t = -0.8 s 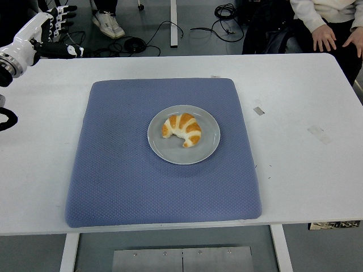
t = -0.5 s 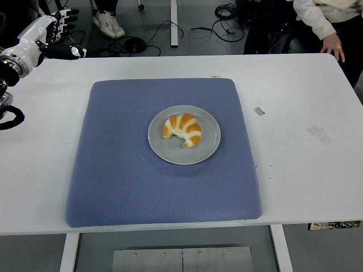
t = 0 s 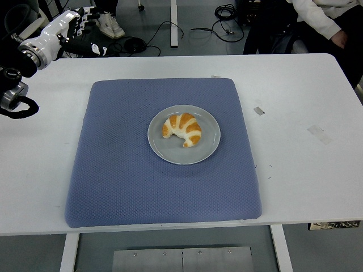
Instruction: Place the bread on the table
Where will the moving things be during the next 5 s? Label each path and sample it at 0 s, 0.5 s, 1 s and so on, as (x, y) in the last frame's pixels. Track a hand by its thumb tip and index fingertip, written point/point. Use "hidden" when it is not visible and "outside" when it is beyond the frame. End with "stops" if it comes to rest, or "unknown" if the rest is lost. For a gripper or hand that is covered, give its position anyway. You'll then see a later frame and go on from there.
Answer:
white and black robot hand: (112, 52)/(103, 10) (150, 79)/(151, 33) (170, 103)/(181, 58) (172, 122)/(187, 86) (171, 117)/(186, 89) (173, 126)/(188, 98) (177, 132)/(193, 105) (177, 134)/(192, 108) (178, 137)/(193, 113) (179, 135)/(192, 118) (179, 134)/(191, 119)

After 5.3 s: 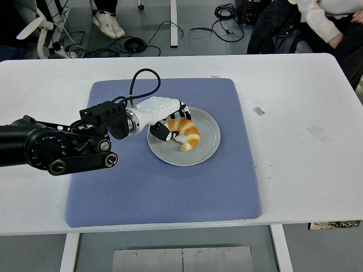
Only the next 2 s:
croissant bread: (181, 133) (155, 120) (120, 114) (119, 109) (118, 110)
white and black robot hand: (179, 133)/(191, 119) (156, 112)/(165, 101) (128, 93)/(134, 89) (122, 84)/(130, 79) (116, 59)/(123, 51)

